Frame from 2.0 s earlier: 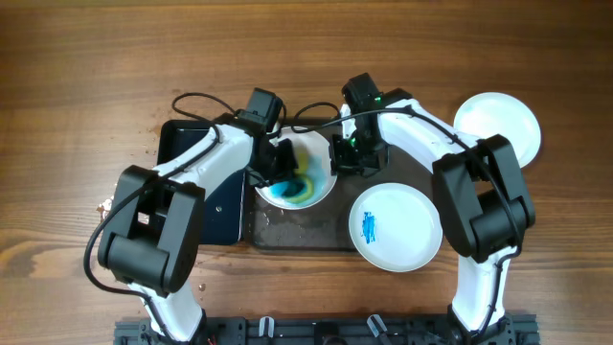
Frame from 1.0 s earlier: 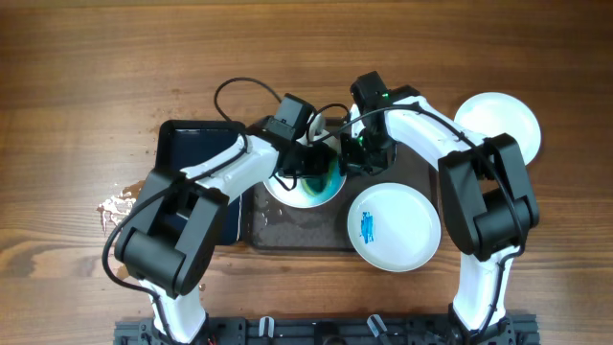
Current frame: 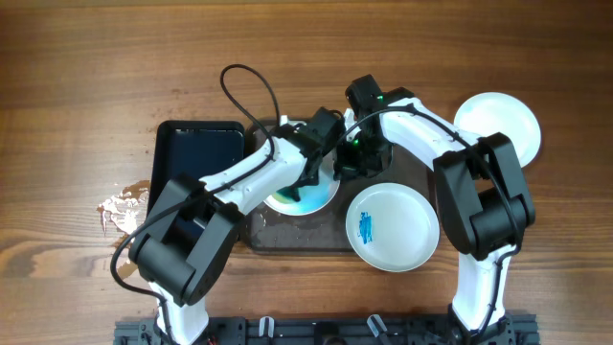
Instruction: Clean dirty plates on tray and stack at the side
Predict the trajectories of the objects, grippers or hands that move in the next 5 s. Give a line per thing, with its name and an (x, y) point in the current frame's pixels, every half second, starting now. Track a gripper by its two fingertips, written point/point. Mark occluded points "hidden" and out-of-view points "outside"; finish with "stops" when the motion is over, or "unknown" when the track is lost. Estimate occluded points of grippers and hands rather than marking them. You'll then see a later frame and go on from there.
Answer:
white plate with blue smear: (298, 175) (298, 177) (296, 178) (296, 178) (297, 176) (300, 172) (304, 167) (278, 164) (253, 161) (228, 158) (204, 137)
green and yellow sponge: (293, 184) (290, 177) (283, 172) (260, 162) (230, 155) (221, 171) (213, 187) stops
robot's left gripper: (285, 176)/(285, 176) (252, 167)/(252, 167) (285, 182)/(285, 182) (255, 161)/(255, 161) (204, 150)/(204, 150) (185, 187)/(227, 170) (172, 183)/(218, 162) (173, 179)/(218, 158) (132, 164)/(169, 131) (88, 193)/(104, 146) (90, 196)/(106, 148)
robot's right gripper: (336, 178)/(337, 179) (332, 177)/(333, 177) (337, 180)/(337, 180) (337, 181)/(337, 181) (337, 181)/(337, 181) (337, 181)/(337, 181) (344, 159)/(345, 159) (368, 136)/(368, 135) (335, 155)/(336, 155) (269, 132)/(270, 132) (209, 107)/(209, 106)

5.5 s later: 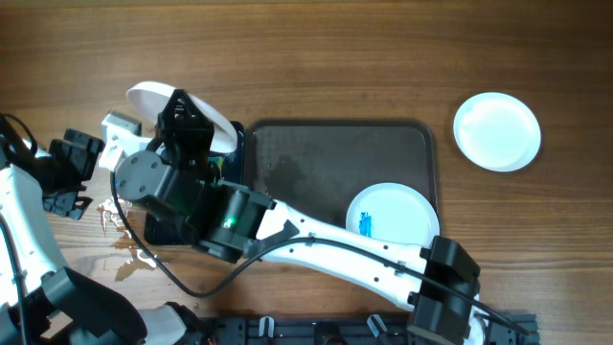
white plate with blue smear: (182, 117) (190, 115) (217, 85) (282, 111) (378, 120) (476, 128) (502, 130) stops
white plate with blue smear: (394, 227) (394, 227) (394, 227) (394, 227) (394, 227) (394, 227) (394, 227) (388, 222) (373, 196) (355, 176) (352, 183)
robot's left gripper: (91, 196)/(107, 149) (91, 196)/(107, 149) (91, 198)/(107, 150) (91, 199)/(107, 151) (105, 198)/(122, 152) (110, 195)/(129, 150) (125, 184)/(149, 143) (128, 181)/(152, 140) (131, 179)/(156, 140) (196, 186)/(222, 167) (200, 185)/(216, 175)
robot's right gripper: (180, 92)/(180, 92) (170, 95)/(170, 95) (225, 58)/(225, 57) (317, 97)/(317, 97) (538, 144)/(538, 145) (506, 137)/(515, 146) (429, 182)/(442, 188) (420, 263)/(433, 272) (412, 209)/(412, 210) (389, 192)/(389, 193) (388, 191)/(389, 191)

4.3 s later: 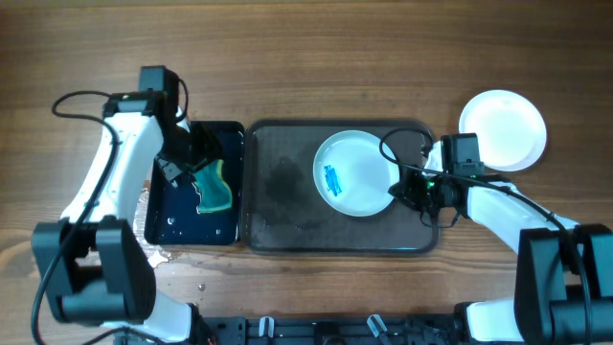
white plate with blue smear: (357, 173) (351, 181) (352, 187) (352, 190) (346, 197) (341, 199) (337, 194) (330, 193) (330, 191) (325, 188) (330, 191)
green and yellow sponge: (211, 185) (211, 185) (196, 177) (176, 146) (215, 161) (272, 182) (325, 185) (318, 191) (332, 192) (314, 179) (342, 188)
robot's left gripper: (196, 176)/(222, 158) (194, 188)/(215, 175) (215, 177)/(215, 177) (178, 151)/(178, 151) (222, 164)/(222, 164) (260, 167)/(260, 167) (315, 173)/(315, 173) (341, 194)/(341, 194) (310, 182)/(311, 182) (310, 174)/(310, 174) (348, 187)/(348, 187)
robot's right gripper: (391, 192)/(392, 192) (388, 192)/(389, 192) (390, 194)/(390, 194) (390, 194)/(390, 194) (382, 182)/(382, 182) (386, 195)/(386, 195) (376, 192)/(376, 192) stops

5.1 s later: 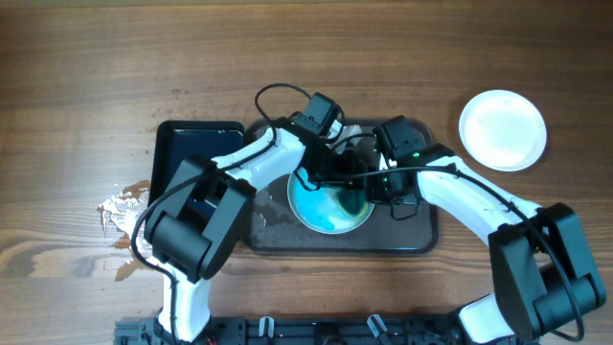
white plate with blue smear: (331, 192) (327, 192) (332, 193) (334, 193) (334, 193) (334, 193) (334, 193) (334, 193) (334, 192) (332, 175) (332, 136)
green and yellow sponge: (352, 191) (303, 181) (336, 192) (351, 197) (351, 197) (349, 198) (333, 198) (255, 189) (207, 182) stops
robot's left gripper: (361, 186)/(362, 186) (298, 178)/(298, 178) (346, 206)/(347, 206) (317, 182)/(317, 182) (338, 188)/(347, 188) (343, 193)/(354, 194) (343, 190)/(343, 190) (216, 160)/(216, 160) (181, 172)/(218, 154) (140, 194)/(191, 172) (140, 196)/(191, 174)
robot's right gripper: (373, 195)/(374, 195) (371, 195)/(371, 195) (375, 196)/(376, 196) (377, 196)/(377, 196) (377, 196)/(377, 196) (376, 196)/(377, 196) (377, 196)/(377, 196) (376, 196)/(377, 196) (376, 196)/(376, 196) (373, 154)/(373, 154) (373, 105)/(374, 105)

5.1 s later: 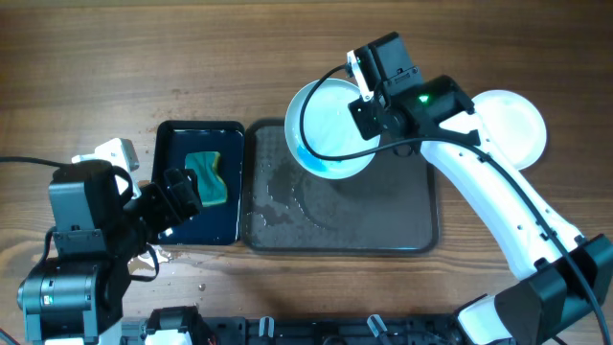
white plate with blue smear: (332, 128) (309, 128) (306, 144) (259, 132) (205, 106) (247, 89) (312, 75) (379, 71) (456, 107) (502, 129) (504, 129)
robot's left gripper: (140, 196)/(191, 174) (141, 200)/(192, 178) (172, 199)/(216, 176) (105, 210)/(131, 165) (75, 235)/(71, 183) (83, 228)/(76, 177) (85, 228)/(77, 177) (146, 181)/(171, 142) (177, 176)/(209, 144) (165, 181)/(200, 149) (155, 145)/(199, 130)
robot's right gripper: (372, 107)/(373, 106) (354, 113)/(354, 113) (347, 129)/(347, 129) (299, 103)/(299, 103) (226, 97)/(226, 96) (195, 84)/(195, 84) (227, 122)/(227, 122) (474, 89)/(474, 89) (534, 156)/(540, 163) (510, 108)/(539, 137) (514, 50)/(599, 27)

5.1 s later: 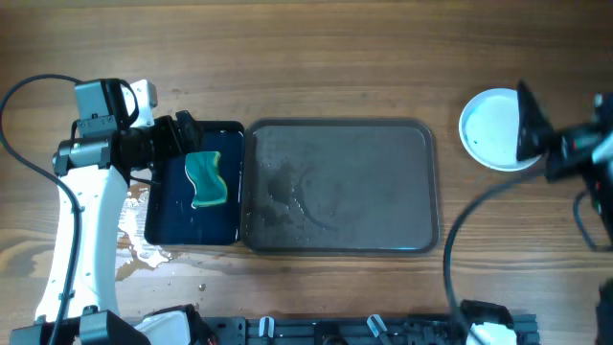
robot's left gripper: (156, 144)/(199, 130) (156, 144)/(199, 130) (156, 144)/(199, 130) (156, 144)/(200, 130) (156, 144)/(200, 130) (156, 144)/(200, 130) (156, 144)/(200, 130) (156, 144)/(200, 130) (135, 130)/(188, 121) (143, 193)/(205, 203) (181, 169)/(233, 186)
robot's right gripper: (520, 84)/outside (514, 115)/(608, 88) (497, 131)/(582, 100) (467, 197)/(553, 160) (421, 199)/(484, 166) (429, 181)/(474, 177) stops

